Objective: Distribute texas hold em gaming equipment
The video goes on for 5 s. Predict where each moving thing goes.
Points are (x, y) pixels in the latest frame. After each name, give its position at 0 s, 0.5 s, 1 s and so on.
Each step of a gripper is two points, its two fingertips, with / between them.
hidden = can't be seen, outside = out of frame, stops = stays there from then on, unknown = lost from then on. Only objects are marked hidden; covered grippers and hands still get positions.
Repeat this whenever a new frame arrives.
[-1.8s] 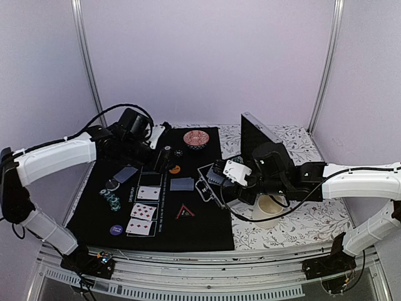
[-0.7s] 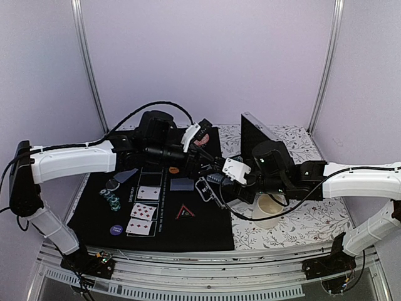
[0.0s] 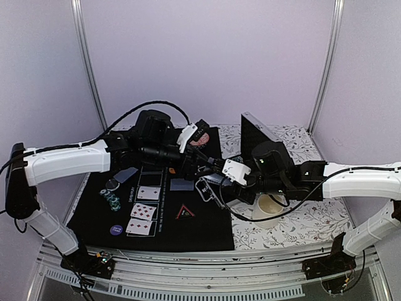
blue-backed playing card: (218, 175) (216, 174) (215, 173) (213, 172) (214, 172) (214, 171) (212, 169) (198, 157) (157, 136) (153, 158) (151, 172)
left gripper: (215, 163)/(213, 172) (212, 162)/(211, 168) (210, 162)/(209, 165) (209, 164)/(208, 167) (211, 171)/(210, 174) (209, 169)/(208, 172) (206, 166)/(206, 169) (190, 156)/(190, 158) (148, 136)/(148, 139) (146, 156)/(145, 159) (145, 170)/(144, 173)

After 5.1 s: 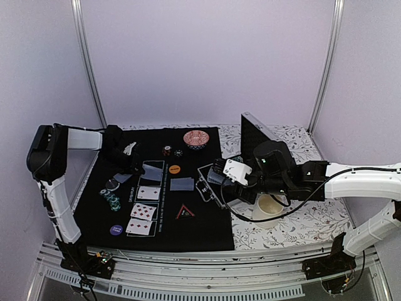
blue-backed playing card: (152, 172) (157, 153) (175, 173) (192, 212) (188, 214) (184, 214) (191, 221) (200, 227) stops
left gripper: (145, 171)/(144, 173) (149, 152)/(149, 154) (166, 170)/(165, 172) (184, 208)/(183, 210) (181, 210)/(180, 212) (176, 209)/(175, 212) (184, 216)/(182, 219) (192, 221)/(190, 225) (193, 215)/(188, 221) (188, 206)/(177, 211) (190, 208)/(177, 214)

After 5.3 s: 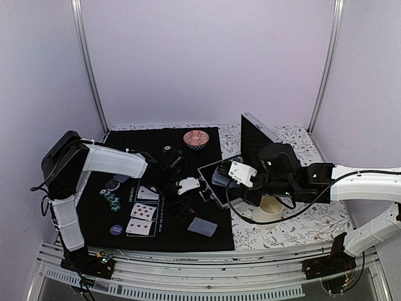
red and black triangular marker: (185, 213) (185, 212) (185, 211) (180, 205) (182, 183) (186, 164) stops
left gripper: (192, 209)/(178, 216) (189, 210)/(178, 216) (188, 210)/(178, 215) (183, 205)/(173, 210) (186, 181)/(177, 188) (191, 161)/(182, 168) (193, 157)/(182, 164) (181, 149)/(168, 159) (188, 202)/(180, 208) (194, 223)/(189, 228) (198, 227)/(195, 232)

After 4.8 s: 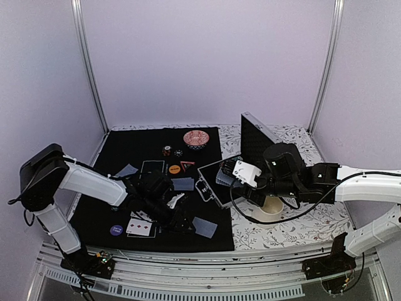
blue-backed playing card: (202, 227) (210, 225) (214, 222) (216, 219) (214, 218) (190, 190) (152, 175) (146, 175) (149, 177) stops
left gripper: (195, 227)/(192, 232) (201, 225)/(199, 230) (205, 220)/(203, 224) (210, 213)/(208, 216) (211, 209)/(208, 212) (185, 180)/(184, 183) (146, 170)/(144, 172) (139, 171)/(138, 174) (143, 175)/(141, 178) (144, 175)/(140, 182) (152, 151)/(144, 163)

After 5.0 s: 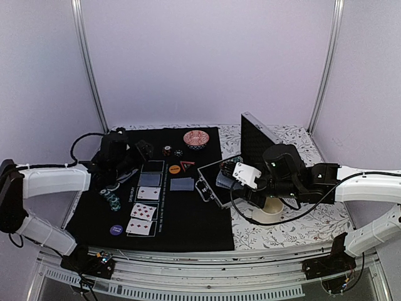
blue-backed playing card: (229, 177) (225, 179) (222, 181) (222, 181) (221, 180) (219, 179) (217, 178) (214, 175) (204, 168) (169, 143) (156, 149)
left gripper: (152, 150)/(144, 163) (207, 169)/(205, 183) (221, 172)/(219, 184) (224, 171)/(221, 181) (219, 171)/(217, 180) (214, 172)/(211, 178) (213, 174)/(212, 176) (208, 171)/(207, 174) (194, 165)/(194, 167) (159, 142)/(158, 144) (150, 147)/(148, 149)

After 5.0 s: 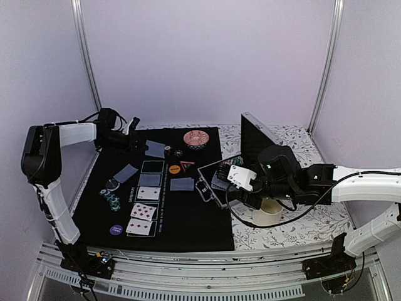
blue-backed playing card: (155, 149) (156, 155) (154, 163) (157, 164) stops
deck of blue-backed cards: (224, 181) (225, 181) (225, 181) (224, 182) (216, 186) (208, 215) (213, 221) (211, 223) (210, 224) (213, 225) (214, 225)
left gripper: (149, 147)/(148, 150) (150, 154)/(148, 156) (148, 161)/(146, 163) (150, 159)/(144, 165) (139, 140)/(134, 146) (142, 136)/(139, 141) (136, 131)/(134, 135) (136, 131)/(134, 135) (137, 130)/(135, 134) (137, 129)/(135, 133) (117, 129)/(114, 134)
right gripper: (221, 172)/(226, 186) (222, 173)/(226, 186) (222, 173)/(226, 186) (221, 174)/(226, 187) (212, 177)/(217, 191) (203, 206)/(210, 218) (209, 213)/(215, 225) (207, 214)/(214, 227) (204, 214)/(217, 231) (200, 206)/(213, 218) (266, 124)/(275, 138)

